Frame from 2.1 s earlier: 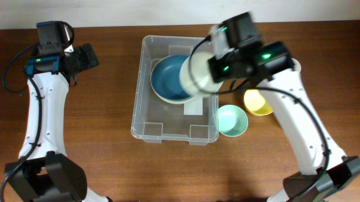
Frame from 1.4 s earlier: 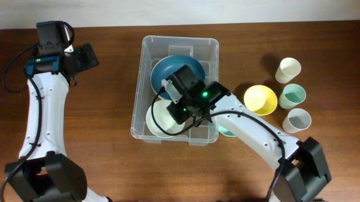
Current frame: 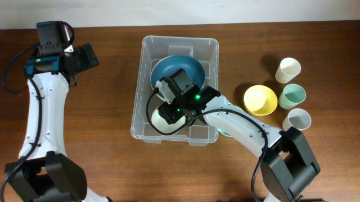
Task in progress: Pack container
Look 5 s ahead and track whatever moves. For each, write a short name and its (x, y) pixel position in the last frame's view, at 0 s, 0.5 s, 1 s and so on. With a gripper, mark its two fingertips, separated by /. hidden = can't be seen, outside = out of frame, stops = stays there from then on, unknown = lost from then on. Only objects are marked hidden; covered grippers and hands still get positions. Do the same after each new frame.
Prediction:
yellow bowl: (260, 100) (260, 100) (260, 100) (260, 100) (260, 100) (257, 95) (254, 90) (254, 89) (256, 87) (254, 84) (249, 81)
robot's right gripper: (160, 114)/(171, 105) (173, 112)/(173, 112) (223, 89)/(223, 89) (251, 87)/(264, 89) (240, 98)/(255, 102) (236, 82)/(249, 86) (235, 77)/(248, 80) (235, 90)/(248, 90) (242, 88)/(243, 88) (241, 78)/(241, 78) (235, 63)/(236, 63)

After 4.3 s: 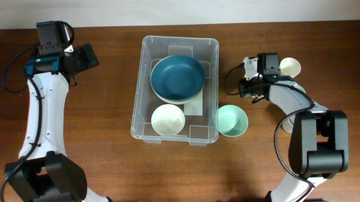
yellow bowl: (256, 85) (251, 82) (245, 79) (242, 77) (241, 77) (238, 71) (239, 71) (240, 71) (240, 71) (236, 70) (234, 68)
robot's right gripper: (242, 85)/(242, 85) (235, 62)/(235, 62) (236, 65)/(252, 63) (246, 69)/(264, 68) (246, 72)/(255, 71) (250, 71)/(250, 71) (262, 47)/(262, 47) (252, 45)/(273, 45) (240, 57)/(255, 56) (245, 63)/(245, 63) (245, 62)/(247, 62)

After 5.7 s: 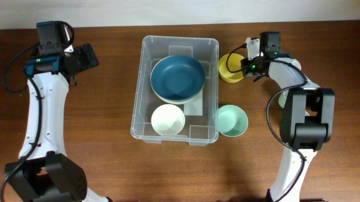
yellow bowl: (233, 68) (234, 69) (238, 60) (245, 46) (209, 66) (173, 101) (169, 117) stops
robot's right gripper: (242, 68)/(248, 66) (244, 66)/(244, 66) (251, 55)/(251, 55) (264, 35)/(264, 35) (209, 53)/(209, 53) (181, 93)/(181, 93) (175, 103)/(175, 103) (169, 109)/(182, 98) (238, 86)/(260, 86) (266, 93)/(297, 102) (277, 91)/(309, 103)

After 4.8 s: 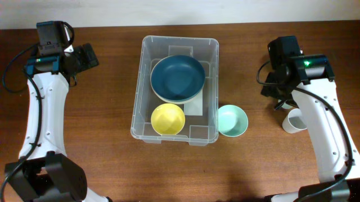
mint green bowl: (232, 121) (232, 121) (232, 121) (232, 121) (232, 121) (242, 110) (245, 105) (246, 104) (246, 104) (241, 97) (241, 83)
robot's right gripper: (275, 92)/(307, 103) (270, 92)/(302, 102) (237, 103)/(260, 102) (234, 120)/(234, 120) (226, 113)/(226, 113) (248, 104)/(248, 104) (244, 81)/(244, 81) (245, 86)/(266, 84) (243, 100)/(260, 95) (249, 92)/(250, 91) (251, 75)/(251, 75)

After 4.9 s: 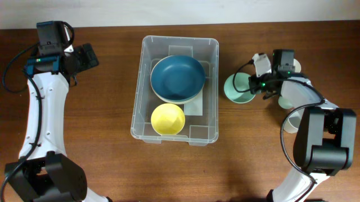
mint green bowl: (240, 88) (246, 61) (205, 78) (165, 95) (166, 115) (168, 118) stops
robot's right gripper: (250, 82)/(250, 82) (259, 50)/(259, 50) (237, 38)/(237, 38) (173, 83)/(173, 83) (174, 102)/(174, 102) (167, 108)/(183, 95) (248, 76)/(276, 73) (277, 82)/(302, 85) (271, 92)/(290, 94) (275, 94)/(284, 95) (278, 99)/(278, 99)

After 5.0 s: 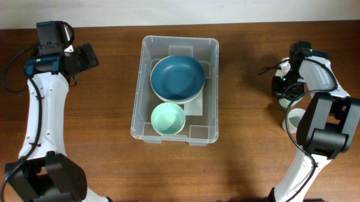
mint green cup: (292, 95) (272, 82) hidden hidden hidden hidden (199, 122) stops
robot's right gripper: (278, 99)/(278, 99) (272, 83)/(272, 83) (214, 92)/(214, 92) (187, 108)/(187, 108) (188, 116)/(188, 116) (189, 120)/(189, 120) (185, 124)/(193, 117) (198, 78)/(211, 71) (273, 39)/(292, 39) (271, 63)/(289, 64) (278, 69)/(278, 69)

